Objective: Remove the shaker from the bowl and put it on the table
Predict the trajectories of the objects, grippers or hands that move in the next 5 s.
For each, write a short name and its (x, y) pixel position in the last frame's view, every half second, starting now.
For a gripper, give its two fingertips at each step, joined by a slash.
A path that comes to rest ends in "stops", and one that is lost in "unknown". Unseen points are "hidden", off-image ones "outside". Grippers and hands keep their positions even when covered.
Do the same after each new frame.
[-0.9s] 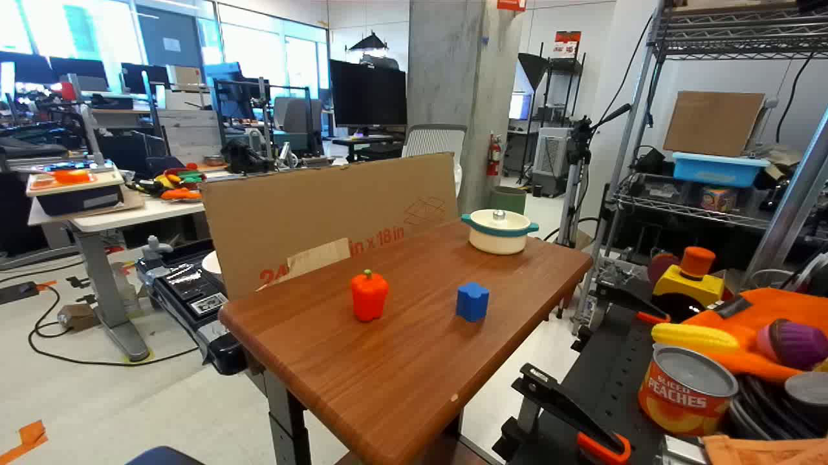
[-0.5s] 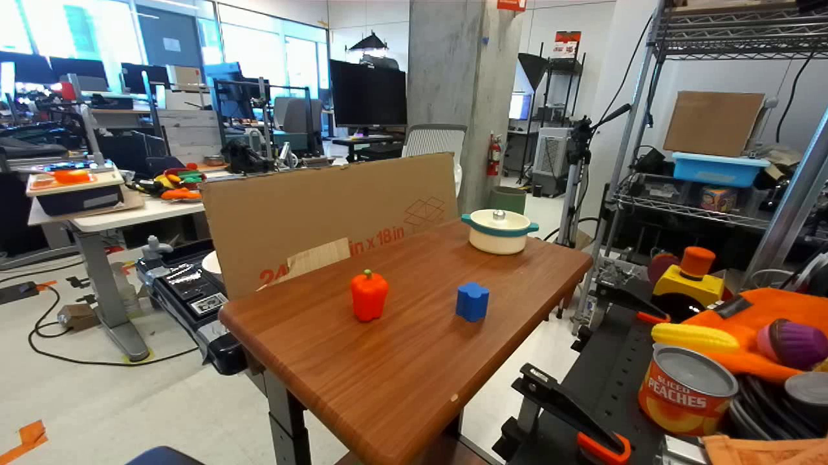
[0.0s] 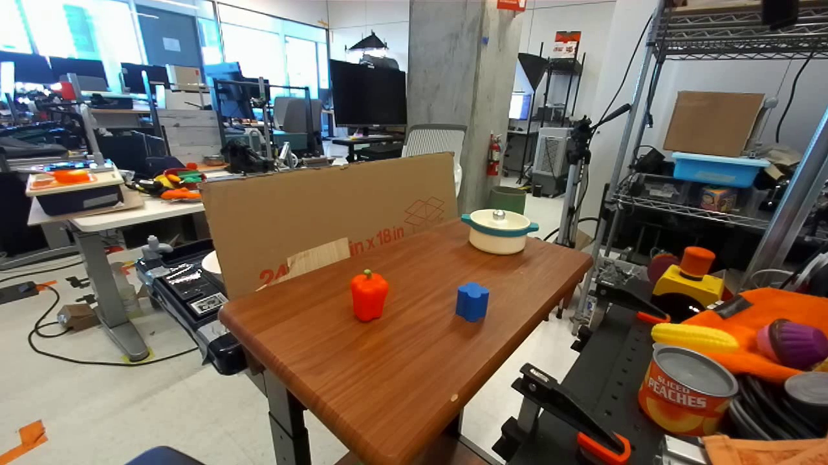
white shaker with silver cap: (497, 230) (497, 230) (497, 230) (497, 230) (497, 230) (497, 230) (499, 230) (505, 221) (509, 225) (513, 229) (516, 234)
gripper: (783, 29)/(777, 25) (660, 90)/(637, 94) (585, 147)/(557, 152) (552, 170)/(523, 174) (527, 190)/(499, 196) (512, 210)/(486, 217) (506, 218)/(494, 221) (510, 210)/(501, 212) (508, 163)/(499, 164) (504, 175)/(495, 176) (519, 215)/(512, 220)

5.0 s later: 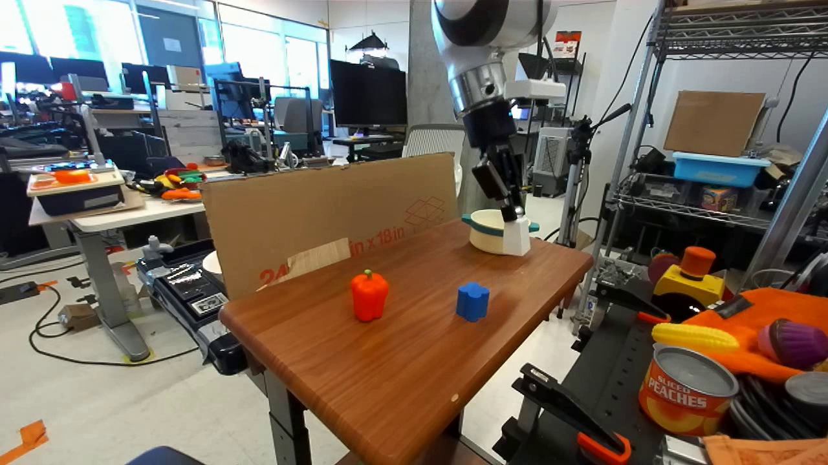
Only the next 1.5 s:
white shaker with silver cap: (516, 234) (516, 244) (516, 255) (516, 262)
gripper: (519, 215)/(512, 220) (518, 243)/(511, 249) (526, 233)/(511, 248) (551, 178)/(530, 186)

